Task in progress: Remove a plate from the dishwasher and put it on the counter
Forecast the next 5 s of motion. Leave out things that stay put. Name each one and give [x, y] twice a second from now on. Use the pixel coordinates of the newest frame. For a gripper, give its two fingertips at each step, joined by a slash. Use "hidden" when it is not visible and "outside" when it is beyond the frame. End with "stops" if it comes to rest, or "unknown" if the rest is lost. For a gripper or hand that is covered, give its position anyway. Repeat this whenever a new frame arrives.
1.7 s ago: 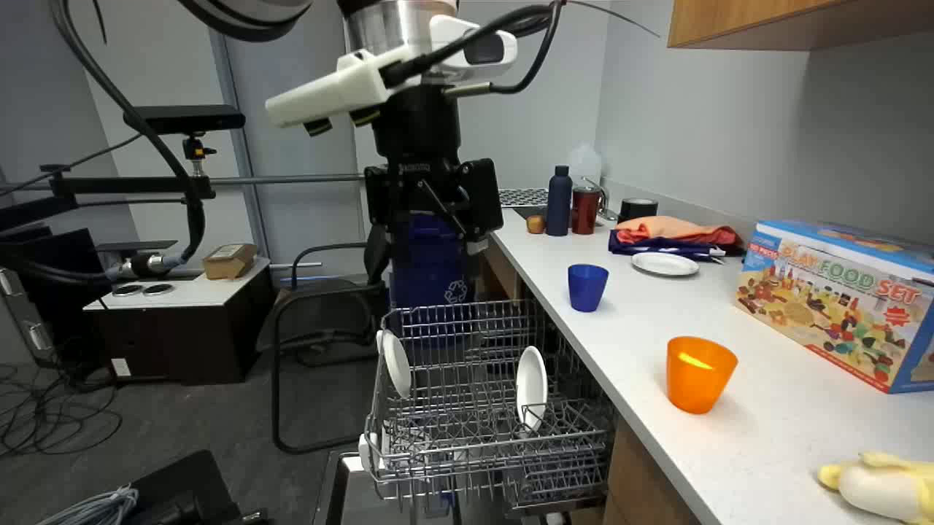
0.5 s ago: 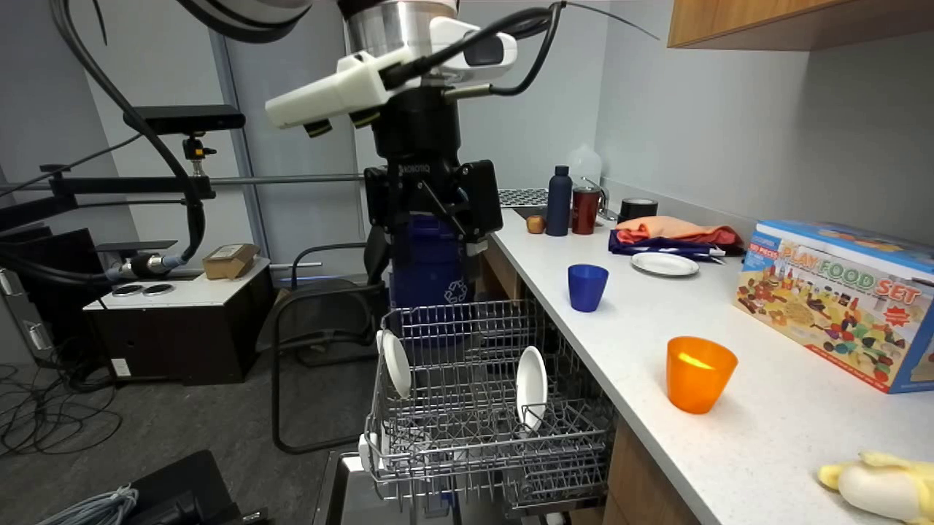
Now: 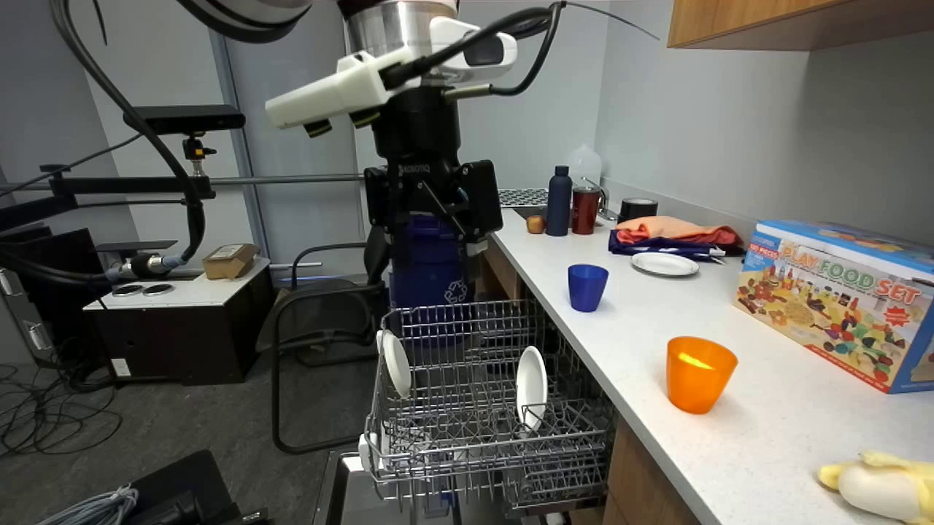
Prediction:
gripper: [471, 277]/[409, 266] [471, 277]/[409, 266] [484, 272]/[424, 264] [499, 260]/[443, 256] [512, 267]/[462, 261] [513, 266]/[463, 260] [515, 273]/[465, 267] [526, 286]/[480, 282] [540, 311]/[495, 311] [541, 327]/[497, 332] [544, 337]/[501, 348]

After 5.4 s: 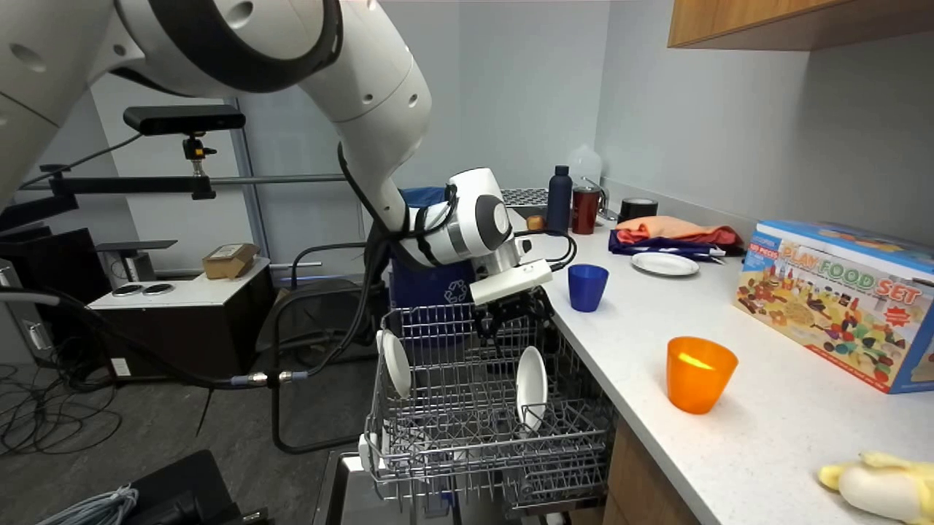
white round plate: [531, 388] [531, 388] [531, 388] [529, 388] [520, 388] [523, 393] [525, 383] [525, 370] [515, 337] [511, 304] [520, 274]
gripper: [542, 336]/[501, 350] [542, 338]/[503, 355] [542, 350]/[503, 366] [540, 353]/[502, 369] [547, 355]/[510, 371] [543, 366]/[515, 378] [529, 366]/[523, 368] [532, 350]/[529, 351] [525, 317]/[523, 318] [512, 278]/[510, 279] [517, 238]/[515, 239]

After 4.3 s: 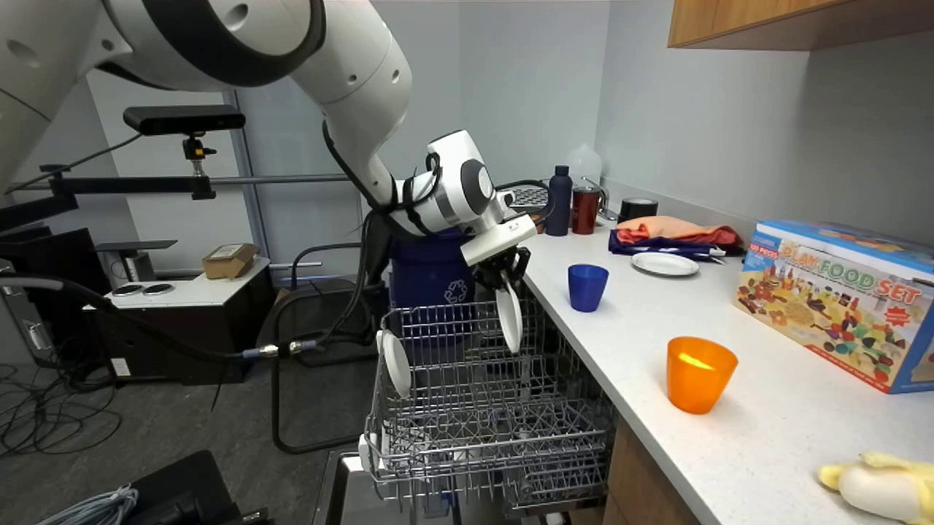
white round plate: [508, 314] [517, 284] [527, 254] [539, 232] [559, 236] [566, 227] [575, 206] [594, 184] [609, 176] [617, 199] [623, 242]
gripper: [516, 293]/[513, 294] [513, 250]/[511, 251] [528, 219]/[526, 219] [551, 217]/[549, 217] [570, 231]/[567, 230] [579, 215]/[577, 215] [589, 187]/[586, 187] [610, 158]/[607, 158] [633, 146]/[629, 147] [639, 174]/[635, 174] [651, 224]/[647, 224]

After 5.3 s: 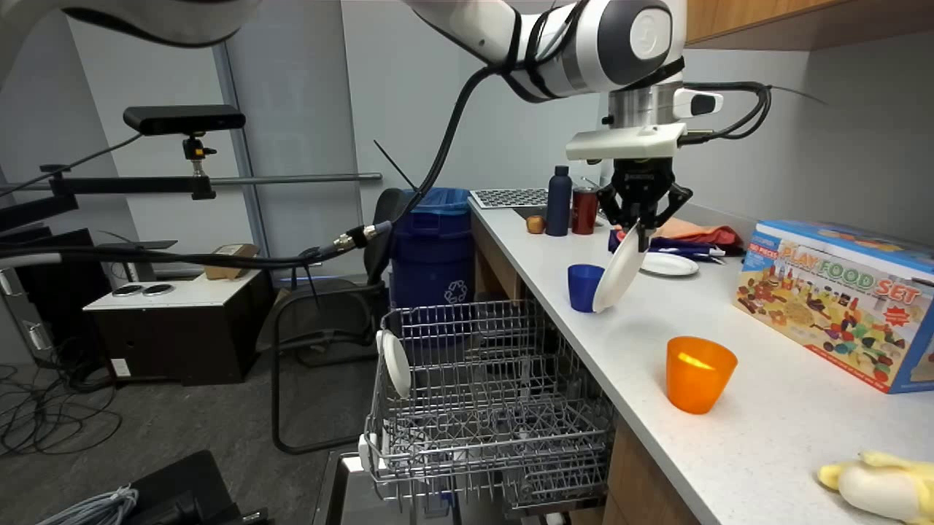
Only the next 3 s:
white round plate: [619, 267] [612, 286] [611, 299] [612, 302] [600, 330] [591, 337] [591, 337]
gripper: [644, 250]/[640, 250] [630, 271]/[626, 270] [636, 286]/[633, 285] [641, 287]/[638, 286] [655, 293]/[630, 285] [675, 291]/[623, 277] [679, 266]/[625, 257]

